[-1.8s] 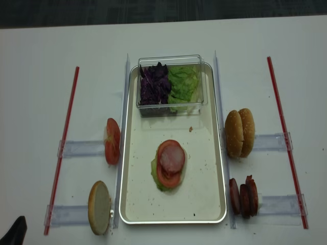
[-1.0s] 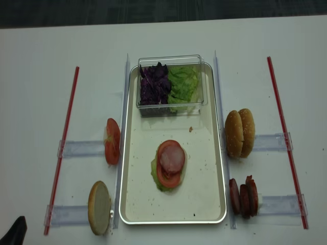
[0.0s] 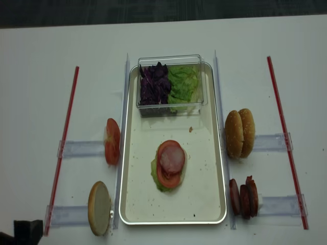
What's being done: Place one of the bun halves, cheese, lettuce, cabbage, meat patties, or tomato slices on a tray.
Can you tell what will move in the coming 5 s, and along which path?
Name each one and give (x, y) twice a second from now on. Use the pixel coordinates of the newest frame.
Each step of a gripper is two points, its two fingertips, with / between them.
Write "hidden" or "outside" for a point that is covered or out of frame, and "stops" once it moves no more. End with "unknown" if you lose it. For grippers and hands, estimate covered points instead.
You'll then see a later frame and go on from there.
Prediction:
robot's left gripper: outside/(10, 230) outside/(26, 231) outside/(23, 231) outside/(19, 202) outside/(36, 122) (22, 91)/(53, 89) (40, 85)/(68, 82) (86, 79)/(115, 76) (124, 78)/(153, 75) (148, 82)/(179, 81) (152, 87)/(180, 86)

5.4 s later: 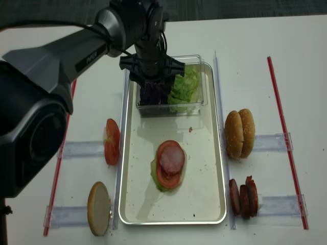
purple cabbage shreds: (151, 86) (151, 89) (151, 90) (151, 90) (150, 90) (150, 88) (151, 85) (154, 73) (158, 63) (165, 63) (173, 60)
robot's left gripper: (154, 82)/(177, 81) (152, 86)/(173, 86) (151, 86)/(168, 85) (153, 87)/(166, 87) (155, 88)/(161, 88) (158, 88)/(158, 88) (156, 86)/(156, 86) (158, 63)/(158, 63) (166, 49)/(166, 49) (175, 52)/(175, 52) (185, 46)/(185, 46)

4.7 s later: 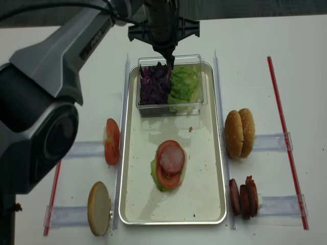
purple cabbage shreds: (169, 64) (173, 66) (173, 83) (175, 102) (175, 124) (171, 145) (174, 150) (173, 152) (172, 155) stops
robot's left gripper: (181, 51)/(181, 51) (193, 52)/(193, 52) (181, 65)/(181, 65) (179, 91)/(179, 91) (194, 107)/(194, 107) (190, 128)/(190, 128) (196, 133)/(196, 133) (185, 152)/(185, 152) (192, 145)/(192, 145) (194, 140)/(194, 140) (192, 141)/(192, 141)

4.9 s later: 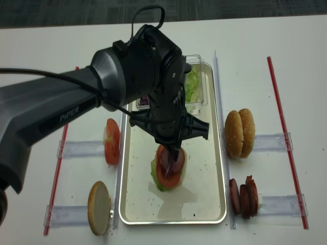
purple cabbage shreds: (172, 155) (172, 155) (170, 158) (171, 162) (172, 161) (172, 161) (173, 160) stops
robot's left gripper: (193, 141)/(193, 141) (192, 141)/(192, 141) (191, 144)/(191, 144) (190, 151)/(190, 151) (192, 148)/(193, 148) (187, 148)/(199, 148) (185, 148)/(200, 148) (172, 148)/(204, 149) (169, 145)/(204, 147) (165, 122)/(201, 122) (168, 100)/(205, 100)

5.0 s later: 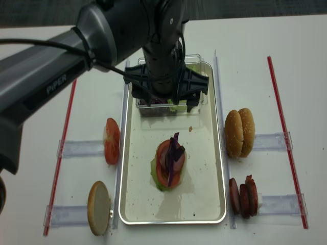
robot's left gripper: (168, 100)/(205, 100) (170, 80)/(208, 79) (151, 70)/(187, 69) (81, 51)/(115, 47) (20, 48)/(54, 43) (10, 48)/(43, 44) (11, 45)/(45, 41) (3, 81)/(39, 77) outside/(25, 131) outside/(16, 186) outside/(11, 223)

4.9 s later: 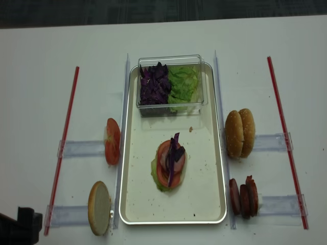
robot's left gripper: outside/(12, 221) outside outside outside outside stops

